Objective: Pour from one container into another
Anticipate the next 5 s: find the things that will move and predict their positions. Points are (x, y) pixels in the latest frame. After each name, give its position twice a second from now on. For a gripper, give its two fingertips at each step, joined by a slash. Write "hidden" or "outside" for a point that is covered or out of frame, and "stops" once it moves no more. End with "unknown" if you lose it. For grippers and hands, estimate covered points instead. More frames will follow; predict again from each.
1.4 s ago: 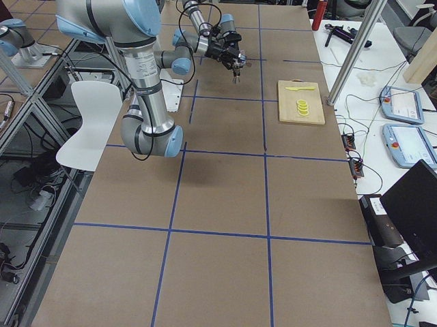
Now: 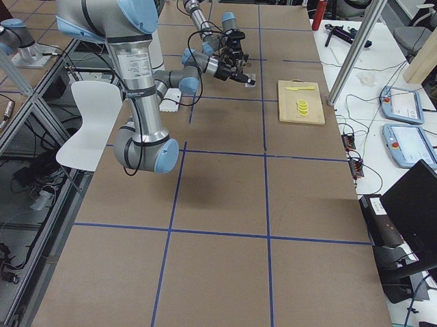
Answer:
steel jigger: (240, 68) (240, 61) (241, 53) (241, 46) (238, 41) (238, 36) (239, 33) (241, 29) (239, 30) (237, 33) (236, 37)
robot's left gripper: (240, 77)/(236, 77) (243, 69)/(240, 69) (242, 60)/(238, 60) (240, 52)/(237, 52) (238, 48)/(236, 49) (238, 38)/(235, 38) (244, 29)/(242, 30) (241, 32)/(240, 32) (239, 36)/(237, 37) (237, 38)/(236, 39) (235, 40)/(234, 41)

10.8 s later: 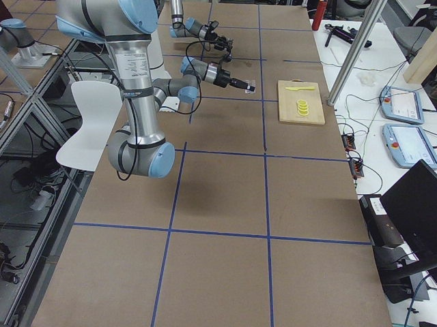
robot's left gripper: (230, 52)/(228, 54) (231, 47)/(227, 53) (232, 41)/(228, 47) (233, 36)/(228, 41) (235, 32)/(229, 37) (245, 25)/(236, 31) (261, 13)/(252, 21) outside/(263, 9) outside/(265, 1) outside/(257, 6) outside/(245, 5)

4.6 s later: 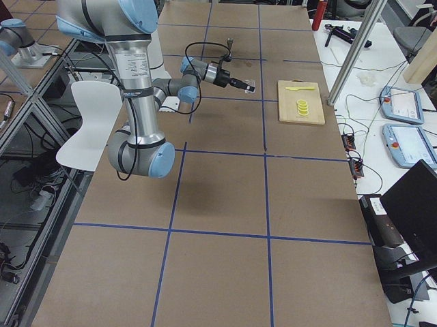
clear glass cup: (250, 87) (249, 96) (247, 105) (240, 125) (233, 144) (228, 150) stops
robot's left gripper: outside/(253, 7) outside/(243, 4) stops
robot's right gripper: (252, 89)/(254, 90) (251, 89)/(254, 91) (249, 105)/(251, 109) (243, 128)/(244, 134) (235, 145)/(236, 152) (231, 149)/(231, 157) stops

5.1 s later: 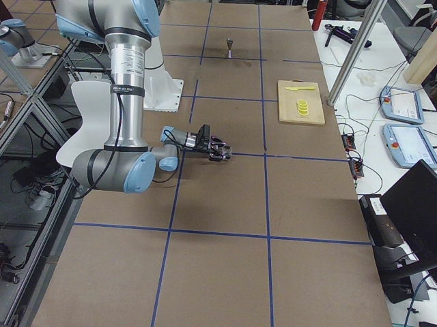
robot's right gripper: (230, 148)/(230, 158) (229, 146)/(229, 160) (231, 135)/(231, 149) (235, 128)/(236, 142) (249, 141)/(251, 155) (259, 159)/(264, 175) (252, 181)/(261, 200) (230, 202)/(234, 225) (224, 210)/(225, 234) (224, 215)/(224, 239) (224, 215)/(224, 239)

